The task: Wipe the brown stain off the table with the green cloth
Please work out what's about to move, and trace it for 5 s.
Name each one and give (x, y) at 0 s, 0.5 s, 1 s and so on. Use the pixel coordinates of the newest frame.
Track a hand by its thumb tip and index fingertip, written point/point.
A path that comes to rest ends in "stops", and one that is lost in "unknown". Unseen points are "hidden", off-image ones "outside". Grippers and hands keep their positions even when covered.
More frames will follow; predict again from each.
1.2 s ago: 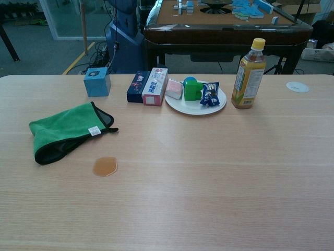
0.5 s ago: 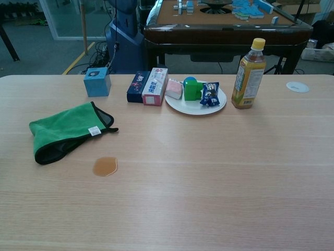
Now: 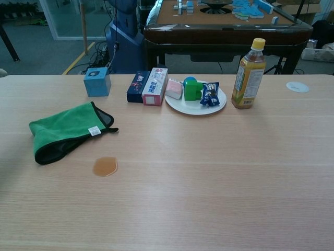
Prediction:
green cloth with black trim: (69, 131) (69, 131) (71, 130) (75, 130) (73, 131) (72, 137) (83, 147) (99, 160) (107, 167) (91, 156) (106, 161)
five-fingered robot hand: (0, 118)/(7, 74) (16, 133)/(31, 95) (41, 137)/(55, 102) (55, 141)/(74, 107) (62, 143)/(77, 118) (70, 144)/(77, 127) (84, 153)/(88, 136) (98, 168)/(103, 150) (104, 178)/(111, 159) (87, 168)/(95, 150) (104, 173)/(111, 155)

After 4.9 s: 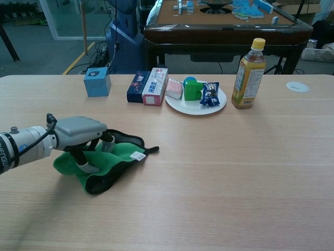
green cloth with black trim: (101, 159) (127, 172) (117, 152) (109, 141) (116, 166) (115, 161) (110, 130) (114, 125) stops
five-fingered robot hand: (99, 170)/(106, 153) (124, 183)/(130, 164) (114, 162)/(120, 144) (107, 150)/(111, 133) (112, 178)/(120, 160) (111, 171)/(118, 152) (107, 131)/(112, 108) (101, 118)/(114, 82) (58, 114)/(73, 71) (9, 115)/(21, 65) outside

